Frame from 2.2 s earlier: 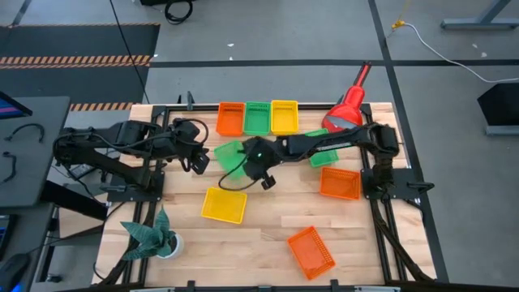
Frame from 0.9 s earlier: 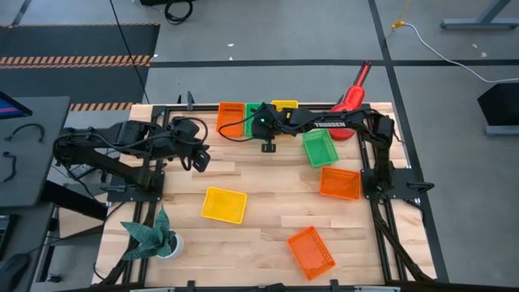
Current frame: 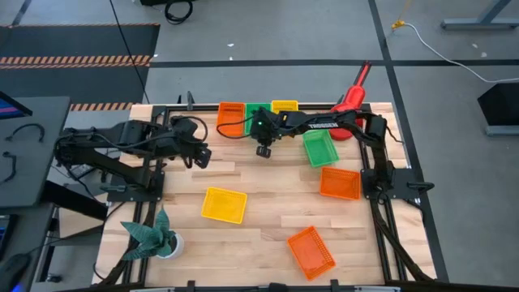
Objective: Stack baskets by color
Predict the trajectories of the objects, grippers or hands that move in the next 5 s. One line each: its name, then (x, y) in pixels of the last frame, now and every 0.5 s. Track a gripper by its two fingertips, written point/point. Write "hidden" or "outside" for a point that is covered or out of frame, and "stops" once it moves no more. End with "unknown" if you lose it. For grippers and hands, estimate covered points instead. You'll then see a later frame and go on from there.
orange plastic basket: (311, 252) (311, 252) (311, 252) (311, 252) (311, 252) (311, 252) (311, 252) (308, 244) (289, 219) (274, 200) (271, 196)
robot's left gripper: (202, 140)/(207, 144) (198, 138)/(204, 140) (206, 130)/(211, 130) (216, 129)/(221, 131) (212, 126)/(216, 128) (212, 130)/(215, 134) (219, 144)/(222, 149) (223, 155)/(225, 160) (225, 159)/(227, 164) (226, 170)/(227, 175) (250, 184)/(251, 190)
robot's right gripper: (257, 140)/(258, 138) (256, 135)/(256, 134) (273, 139)/(273, 139) (270, 143)/(271, 143) (273, 171)/(273, 171) (306, 221)/(306, 218) (331, 284)/(325, 271) (322, 278)/(319, 269) (295, 240)/(294, 238) (270, 219)/(270, 214) (282, 211)/(281, 203)

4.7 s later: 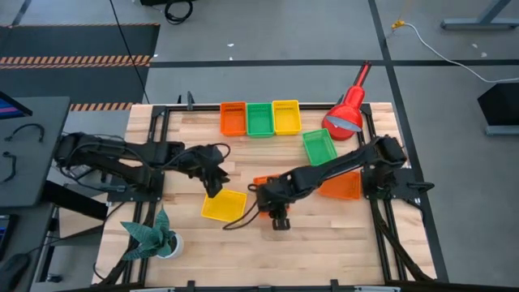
orange plastic basket: (271, 196) (271, 196) (271, 196) (268, 190) (264, 179) (241, 130) (233, 114) (232, 116) stops
robot's left gripper: (228, 176)/(230, 181) (264, 192)/(265, 197) (275, 208)/(278, 215) (274, 204)/(277, 213) (270, 200)/(271, 201) (242, 144)/(242, 144) (231, 127)/(231, 127) (235, 130)/(235, 130) (237, 129)/(237, 131) (236, 127)/(236, 133) (218, 118)/(220, 122)
robot's right gripper: (269, 217)/(268, 209) (299, 210)/(298, 203) (324, 214)/(324, 207) (327, 217)/(327, 210) (323, 211)/(325, 204) (306, 191)/(309, 186) (284, 178)/(288, 174) (280, 178)/(283, 174) (279, 180)/(282, 176) stops

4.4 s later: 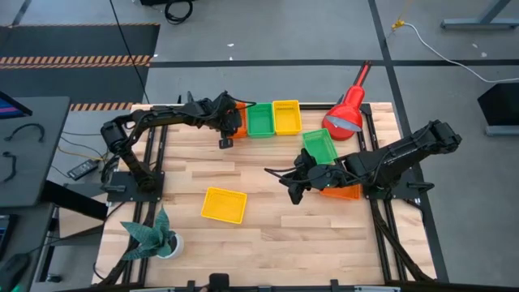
orange plastic basket: (340, 183) (340, 183) (340, 183) (340, 183) (340, 183) (336, 183) (302, 184) (272, 180) (257, 172) (251, 169) (251, 169)
robot's left gripper: (237, 128)/(237, 132) (224, 120)/(226, 125) (218, 114)/(218, 115) (221, 103)/(221, 103) (223, 113)/(224, 113) (233, 130)/(233, 131) (224, 137)/(224, 138) (218, 141)/(219, 142) (216, 147)/(216, 148) (239, 157)/(240, 158) (253, 181)/(253, 191)
robot's right gripper: (279, 181)/(282, 178) (280, 183)/(282, 179) (291, 188)/(293, 185) (297, 187)/(299, 186) (322, 188)/(327, 187) (317, 182)/(325, 181) (289, 200)/(290, 199) (254, 202)/(255, 202) (251, 189)/(252, 184) (279, 175)/(280, 169) (299, 170)/(301, 164)

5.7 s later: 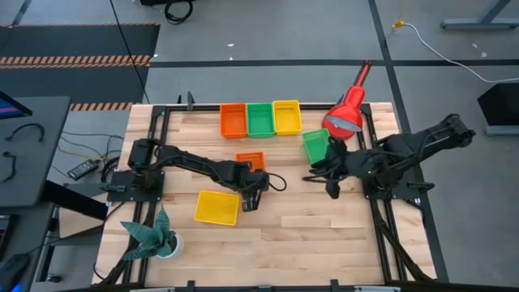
orange plastic basket: (251, 170) (242, 155) (234, 119) stops
robot's left gripper: (255, 187)/(256, 190) (244, 173)/(244, 173) (236, 129)/(236, 129) (235, 130)/(235, 130) (233, 126)/(233, 132) (239, 121)/(239, 124) (240, 121)/(240, 125) (219, 115)/(222, 119) (219, 118)/(219, 119) (214, 117)/(215, 117) (222, 110)/(222, 110)
robot's right gripper: (309, 171)/(310, 167) (314, 166)/(314, 164) (307, 166)/(307, 164) (304, 160)/(305, 159) (304, 160)/(304, 159) (304, 160)/(305, 159) (304, 160)/(305, 159) (304, 160)/(305, 159) (305, 160)/(305, 160) (305, 160)/(305, 160) (301, 164)/(301, 164)

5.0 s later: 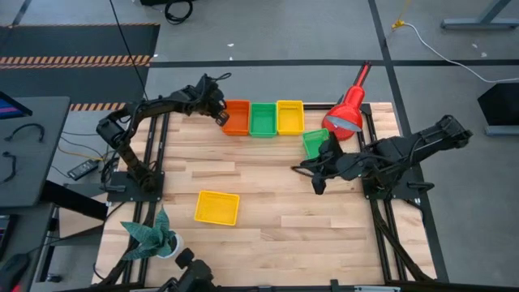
green plastic basket: (320, 148) (320, 148) (318, 148) (307, 149) (263, 125) (263, 118) stops
robot's left gripper: (222, 110)/(222, 110) (216, 107)/(216, 107) (235, 137)/(235, 137) (228, 143)/(228, 143) (210, 127)/(211, 128) (208, 127)/(209, 127) (208, 127)/(209, 127) (208, 127)/(209, 127) (208, 128)/(208, 129) (207, 132)/(207, 132) (220, 161)/(220, 161)
robot's right gripper: (301, 164)/(301, 164) (314, 173)/(314, 170) (323, 169)/(322, 163) (310, 165)/(310, 164) (264, 139)/(264, 138) (263, 133)/(263, 132) (260, 138)/(261, 131) (259, 136)/(260, 135) (255, 146)/(255, 146) (252, 134)/(252, 134) (262, 152)/(262, 152)

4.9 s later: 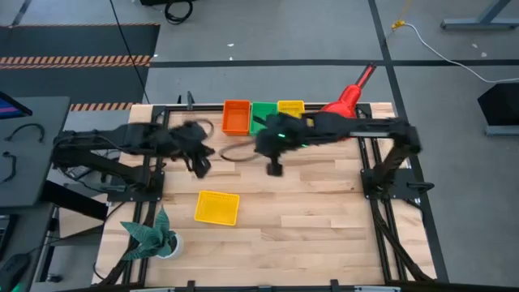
yellow plastic basket: (217, 208) (217, 208) (217, 208) (248, 187) (276, 180) (280, 179) (278, 179) (278, 174) (284, 135) (289, 111) (293, 110)
robot's left gripper: (214, 151)/(214, 151) (230, 200)/(231, 201) (234, 212)/(245, 212) (261, 194)/(262, 194) (289, 197)/(289, 198) (281, 185)/(282, 194) (239, 170)/(241, 178) (212, 173)/(215, 178) stops
robot's right gripper: (254, 149)/(254, 149) (315, 132)/(315, 132) (334, 120)/(334, 120) (337, 122)/(337, 122) (330, 151)/(330, 151) (309, 194)/(309, 192) (276, 204)/(277, 195) (275, 202)/(275, 199) (279, 160)/(279, 160) (290, 126)/(290, 125) (293, 128)/(293, 128)

